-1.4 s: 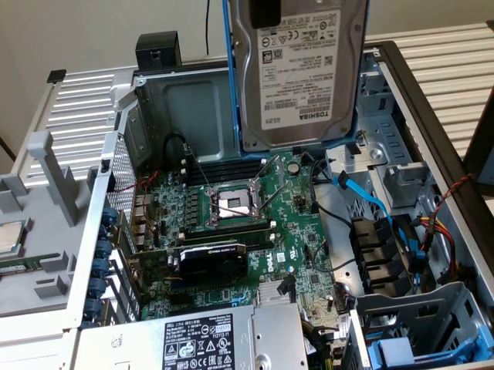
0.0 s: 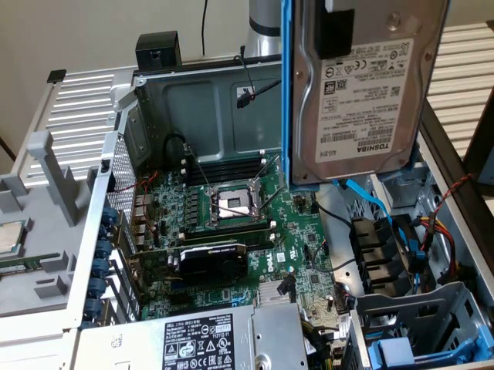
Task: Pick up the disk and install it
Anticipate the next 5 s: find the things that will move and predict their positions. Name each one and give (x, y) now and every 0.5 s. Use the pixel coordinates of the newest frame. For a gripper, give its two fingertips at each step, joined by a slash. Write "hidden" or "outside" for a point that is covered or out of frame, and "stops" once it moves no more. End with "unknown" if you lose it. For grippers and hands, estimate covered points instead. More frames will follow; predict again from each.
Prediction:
hard disk in blue caddy: (361, 82) (384, 92) (407, 103) (430, 113) (443, 122) (448, 131) (452, 140) (452, 140) (452, 141) (455, 143) (459, 148)
black robot gripper: (334, 56)/(330, 43) (364, 68)/(358, 55) (393, 80)/(385, 66) (422, 92)/(413, 77) (438, 102)/(429, 87) (445, 112)/(436, 97) (449, 123)/(440, 109) (449, 124)/(440, 109) (449, 124)/(440, 109) (453, 126)/(444, 112) (456, 132)/(447, 117)

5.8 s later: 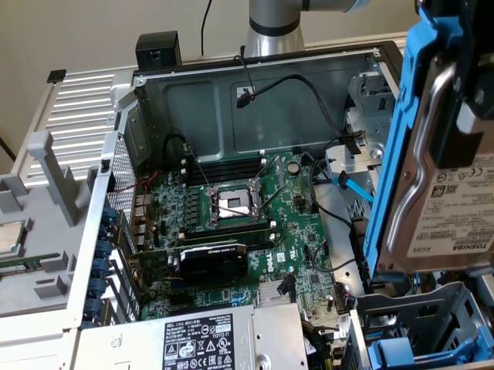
hard disk in blue caddy: (455, 178) (452, 196) (450, 211) (447, 222) (445, 230) (445, 234) (443, 236) (441, 239) (438, 241) stops
black robot gripper: (453, 166)/(444, 152) (451, 187)/(441, 172) (448, 205)/(439, 190) (445, 217)/(436, 203) (443, 227)/(434, 212) (442, 230)/(434, 216) (440, 234)/(432, 219) (438, 237)/(430, 222) (435, 240)/(427, 225) stops

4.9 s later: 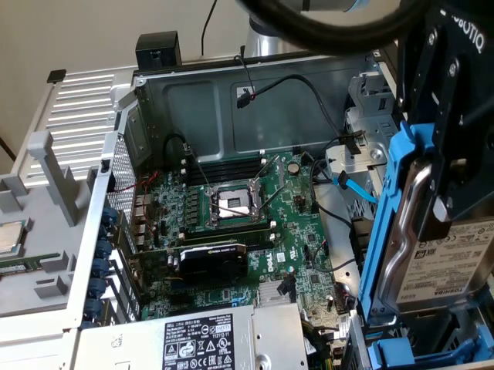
hard disk in blue caddy: (435, 240) (433, 243) (432, 245) (431, 248) (431, 250) (431, 252) (431, 253) (430, 257) (429, 260) stops
black robot gripper: (432, 240)/(425, 225) (431, 242)/(423, 227) (430, 245)/(423, 230) (430, 247)/(422, 233) (430, 249)/(422, 235) (429, 251)/(422, 237) (429, 253)/(421, 239) (428, 256)/(420, 242) (427, 259)/(420, 244) stops

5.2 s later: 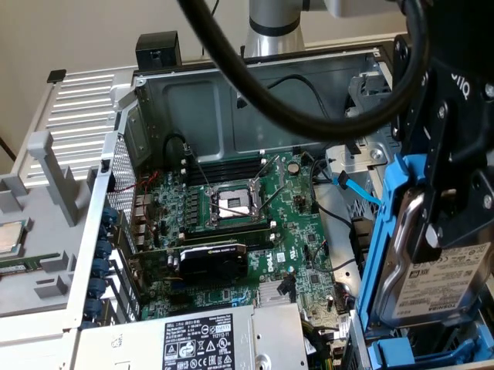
hard disk in blue caddy: (428, 262) (428, 263) (426, 273) (418, 298) (411, 322) (405, 341) stops
black robot gripper: (427, 261)/(419, 247) (427, 262)/(419, 248) (427, 264)/(417, 244) (427, 267)/(413, 233) (427, 270)/(408, 222) (428, 272)/(404, 213) (428, 272)/(404, 213) (428, 272)/(404, 213) (428, 271)/(405, 212) (431, 268)/(407, 207) (435, 268)/(410, 201)

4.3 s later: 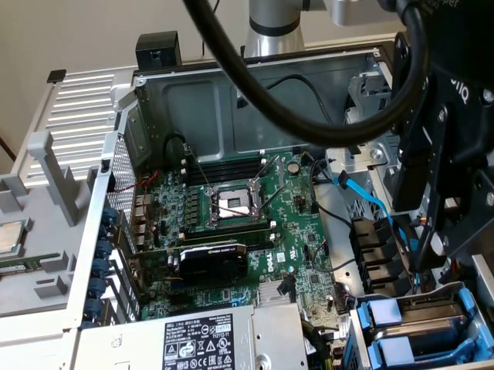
black robot gripper: (430, 268)/(406, 209) (433, 268)/(409, 203) (436, 267)/(412, 199) (438, 265)/(416, 196) (440, 264)/(420, 194) (466, 258)/(443, 191) (480, 253)/(455, 187) (485, 247)/(461, 182) (479, 249)/(458, 186) (473, 251)/(455, 190) (467, 253)/(452, 193)

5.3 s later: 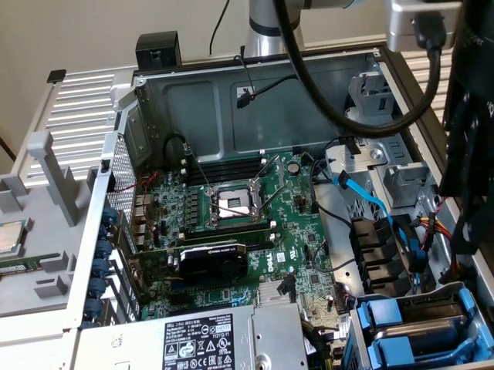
black robot gripper: (464, 254)/(451, 196) (457, 258)/(445, 203) (451, 262)/(439, 210) (445, 266)/(433, 217) (438, 270)/(427, 224) (430, 271)/(424, 228) (423, 269)/(421, 232) (423, 264)/(421, 234) (423, 259)/(421, 235) (421, 255)/(420, 236) (419, 251)/(417, 236)

